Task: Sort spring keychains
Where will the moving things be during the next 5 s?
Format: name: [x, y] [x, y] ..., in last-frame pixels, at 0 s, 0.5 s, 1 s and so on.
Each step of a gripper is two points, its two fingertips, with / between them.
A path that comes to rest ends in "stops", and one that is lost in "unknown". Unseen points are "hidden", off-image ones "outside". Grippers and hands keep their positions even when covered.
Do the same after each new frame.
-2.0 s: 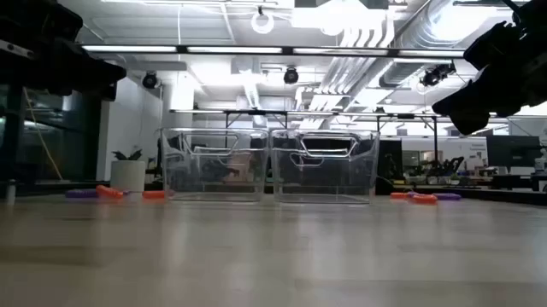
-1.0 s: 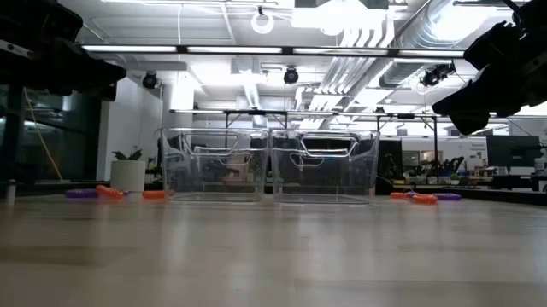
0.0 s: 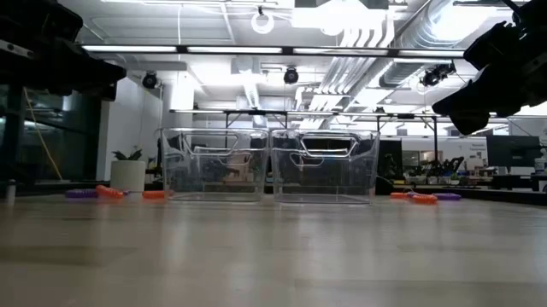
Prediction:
robot's right gripper: [436, 108]/[436, 108] [436, 108]/[436, 108] [436, 108]/[436, 108] [436, 108]/[436, 108] [436, 108]/[436, 108] [429, 110]/[428, 112] [421, 103]/[422, 106] [425, 117]/[432, 120] [413, 146]/[424, 148] [411, 173]/[426, 175] [396, 179]/[410, 181]

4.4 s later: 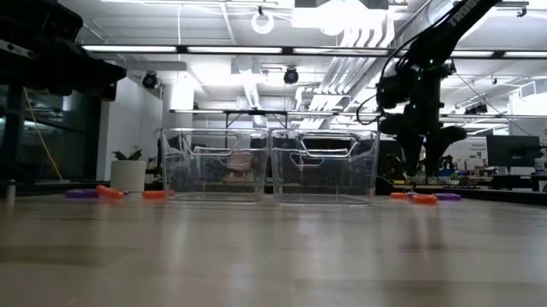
orange spring keychain: [403, 195] [403, 195] [403, 195] [403, 195] [403, 195] [403, 195] [403, 192] [404, 188] [389, 169] [348, 124] [329, 127]
robot's right gripper: [412, 170]/[428, 172] [399, 178]/[414, 179] [398, 180]/[405, 180] [406, 187]/[410, 188] [405, 197]/[410, 198] [408, 200]/[412, 199] [407, 199]/[408, 199] [410, 193]/[410, 193] [398, 163]/[398, 163] [353, 121]/[353, 121] [334, 125]/[334, 125]

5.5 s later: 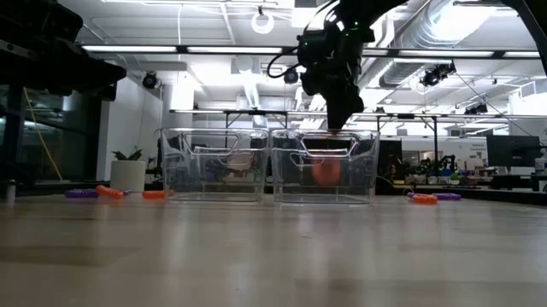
orange spring keychain: [326, 171] [338, 195] stops
robot's right gripper: [333, 131]/[335, 133] [342, 133]/[345, 136] [363, 127]/[368, 128] [391, 121]/[405, 120] [422, 162]/[440, 160] [419, 189]/[446, 189] [426, 201]/[454, 200] [429, 201]/[448, 201] [433, 201]/[443, 201] [437, 201]/[438, 201] [436, 190]/[437, 190]

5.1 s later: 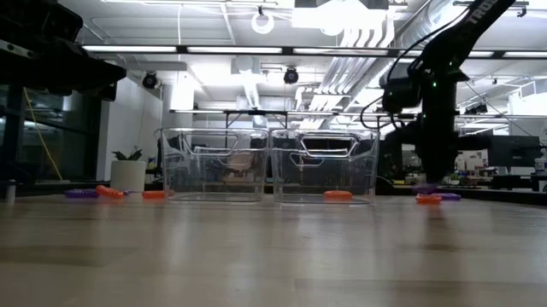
purple spring keychain: [425, 188] [387, 135] [329, 79] [281, 89] [257, 109] [247, 126] [236, 168] [229, 192] stops
robot's right gripper: [433, 184]/[434, 184] [390, 134]/[390, 134] [331, 83]/[331, 83] [283, 90]/[283, 91] [255, 105]/[255, 105] [247, 125]/[247, 126] [245, 122]/[250, 128] [287, 113]/[296, 116] [352, 129]/[363, 128] [383, 144]/[393, 143] [420, 161]/[434, 161]

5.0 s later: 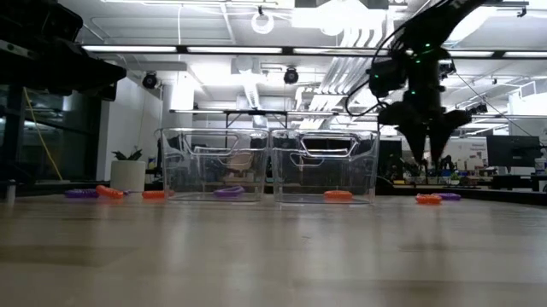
orange spring keychain: [429, 199] [429, 199] [429, 199] [433, 199] [432, 190] [428, 173] [425, 157] [376, 115] [334, 93] [315, 129] [320, 171]
robot's right gripper: [420, 161]/[434, 161] [428, 183]/[451, 186] [429, 189]/[453, 193] [436, 203]/[459, 205] [450, 205]/[458, 205] [462, 201]/[462, 201] [425, 154]/[425, 154] [375, 103]/[375, 103] [326, 84]/[327, 84] [311, 132]/[311, 132] [320, 165]/[321, 165]

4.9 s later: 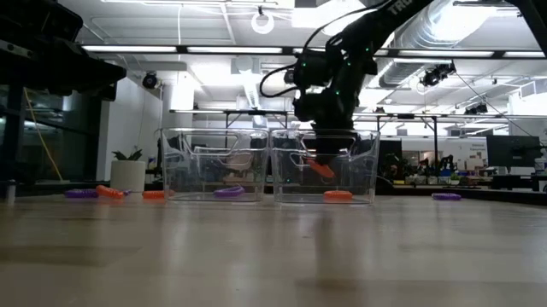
orange spring keychain: [320, 168] [316, 181] [311, 194] stops
robot's right gripper: [320, 165]/[320, 165] [318, 163]/[322, 166] [334, 132]/[344, 138] [386, 138]/[405, 137] [408, 164]/[429, 163] [426, 191]/[448, 189] [417, 190]/[441, 189] [415, 190]/[439, 191] [436, 177]/[458, 172] [437, 189]/[459, 184] [438, 199]/[460, 195]

